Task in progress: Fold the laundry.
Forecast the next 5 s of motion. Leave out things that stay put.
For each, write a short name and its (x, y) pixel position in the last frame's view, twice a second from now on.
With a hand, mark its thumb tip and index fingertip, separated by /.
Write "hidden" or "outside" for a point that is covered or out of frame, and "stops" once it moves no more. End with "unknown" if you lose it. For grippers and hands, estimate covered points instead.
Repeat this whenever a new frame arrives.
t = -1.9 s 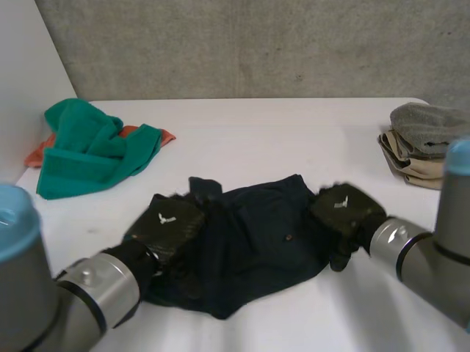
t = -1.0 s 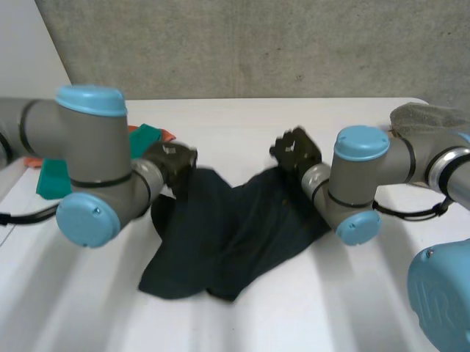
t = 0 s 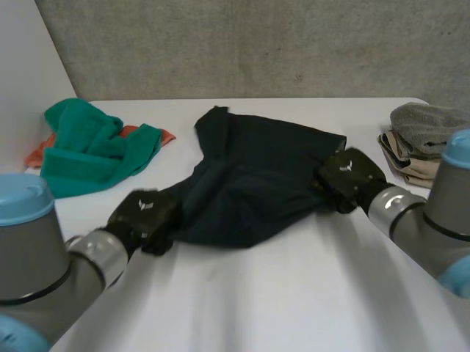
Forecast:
dark navy shorts: (251, 177) (254, 216) (251, 198) (252, 183) (281, 193) (284, 202) (269, 207) (269, 207) (269, 207) (268, 203) (277, 184)
left robot hand: (169, 242)/(181, 219) (151, 267)/(169, 239) (170, 182)/(183, 155) (184, 146)/(198, 99) (177, 169)/(190, 100) (181, 166)/(191, 92) (195, 163)/(211, 91) (213, 167)/(244, 105) (233, 180)/(279, 118) (253, 216)/(313, 123) (252, 202)/(307, 104)
right robot hand: (335, 207)/(317, 188) (353, 248)/(330, 225) (347, 194)/(330, 169) (338, 202)/(321, 160) (379, 215)/(363, 180) (327, 189)/(306, 154) (261, 183)/(232, 133) (294, 194)/(264, 135) (311, 211)/(285, 148) (279, 238)/(266, 193) (283, 207)/(267, 179)

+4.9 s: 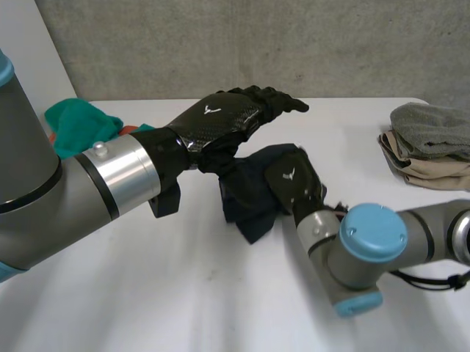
dark navy shorts: (264, 188) (327, 168) (389, 147) (439, 131) stops
green towel: (93, 153) (93, 153) (93, 153) (93, 153) (93, 153) (105, 72) (203, 174) (264, 263) (261, 246) (266, 226) (289, 218)
orange towel: (98, 147) (98, 147) (98, 147) (98, 147) (98, 147) (97, 130) (138, 167) (165, 197) (164, 195) (147, 191) (107, 182)
left robot hand: (251, 205)/(307, 109) (255, 189)/(308, 84) (259, 172)/(310, 60) (231, 154)/(275, 45) (81, 132)/(95, 71) (107, 63)/(114, 31) (195, 161)/(215, 108) (175, 241)/(198, 171) (131, 235)/(145, 190) (116, 214)/(124, 181) (70, 166)/(73, 113)
right robot hand: (283, 207)/(267, 179) outside outside outside (340, 145)/(315, 74) (349, 178)/(326, 111) (365, 186)/(347, 121) (310, 253)/(281, 184) (279, 266)/(250, 211) (299, 225)/(281, 188) (323, 205)/(306, 173)

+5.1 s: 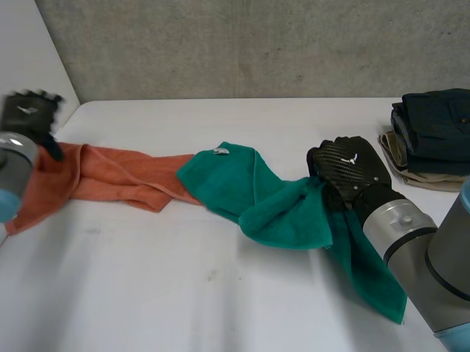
green towel: (294, 216) (295, 221) (292, 221) (279, 235) (282, 235) (281, 227) (283, 192) (287, 155) (233, 99) (239, 199) (241, 200)
orange towel: (99, 180) (99, 180) (50, 166) (51, 170) stops
left robot hand: (60, 157)/(63, 100) (145, 195)/(153, 175) (46, 144)/(44, 125) (148, 197)/(166, 130) (169, 249)/(192, 174) (145, 224)/(158, 151) (186, 208)/(202, 151) (224, 174)/(234, 150) (149, 77)/(158, 47) (169, 245)/(190, 184) (124, 234)/(137, 191)
right robot hand: (328, 201)/(311, 170) (328, 210)/(311, 180) (326, 210)/(308, 180) (292, 248)/(256, 177) (331, 256)/(291, 191) (275, 265)/(249, 244) (304, 99)/(296, 88) (352, 34)/(351, 19) outside (360, 184)/(353, 174) (365, 183)/(359, 173)

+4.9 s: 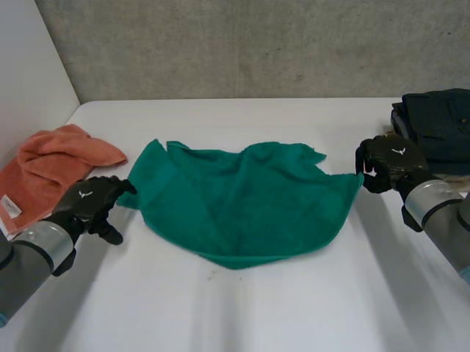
green towel: (241, 199) (243, 201) (246, 158) (253, 163) (201, 141) (174, 137) (164, 145) (169, 144) (195, 129) (222, 114) (234, 139)
left robot hand: (119, 241)/(135, 191) (142, 203)/(147, 188) (79, 138)/(84, 126) (101, 126)/(107, 111) (97, 120)/(99, 104) (74, 88)/(79, 74) (39, 40)/(50, 29) (33, 25)/(46, 15) (69, 59)/(79, 47) (106, 93)/(112, 80) (114, 143)/(120, 130)
right robot hand: (365, 182)/(359, 172) (363, 188)/(358, 178) (449, 101)/(436, 87) (420, 98)/(411, 84) (381, 143)/(369, 99) (361, 146)/(350, 101) (355, 123)/(346, 93) (350, 109)/(343, 89) (348, 110)/(341, 92) (346, 111)/(339, 95) (358, 147)/(350, 132)

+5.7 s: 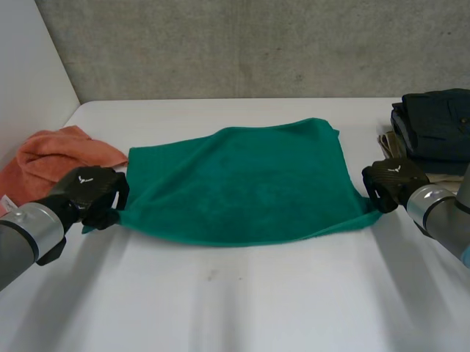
green towel: (244, 187) (244, 186) (244, 189) (244, 193) (244, 196) (245, 200) (251, 204) (272, 209) (266, 214) stops
left robot hand: (116, 218)/(121, 207) (113, 213)/(118, 202) (110, 222)/(115, 210) (113, 217)/(119, 204) (119, 197)/(127, 183) (125, 186)/(137, 142) (116, 195)/(130, 127) (122, 206)/(136, 136) (127, 207)/(140, 134) (158, 215)/(176, 143) (230, 232)/(261, 166)
right robot hand: (380, 208)/(370, 195) (387, 232)/(363, 196) (392, 229)/(371, 199) (384, 202)/(370, 183) (369, 171)/(358, 153) (362, 165)/(352, 138) (397, 212)/(378, 165) (419, 206)/(408, 186) (294, 225)/(277, 202) (251, 239)/(230, 205) (330, 248)/(308, 190)

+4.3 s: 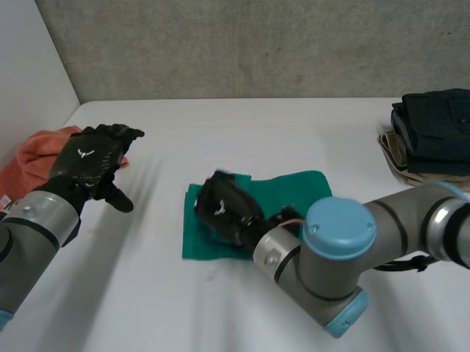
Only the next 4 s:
green towel: (263, 218) (265, 218) (266, 217) (248, 221) (236, 223) (236, 223) (234, 217) (231, 210) (228, 202)
left robot hand: (129, 208)/(142, 133) (201, 225)/(227, 157) (188, 223)/(211, 159) (156, 206)/(170, 135) (169, 216)/(181, 144) (196, 245)/(208, 180) (210, 239)/(232, 168) (220, 225)/(254, 144) (231, 211)/(277, 120)
right robot hand: (219, 236)/(198, 211) (298, 245)/(277, 196) (344, 243)/(325, 199) (268, 251)/(245, 220) (233, 253)/(209, 214) (268, 242)/(251, 186) (266, 232)/(250, 180) (254, 223)/(238, 180) (242, 214)/(226, 180)

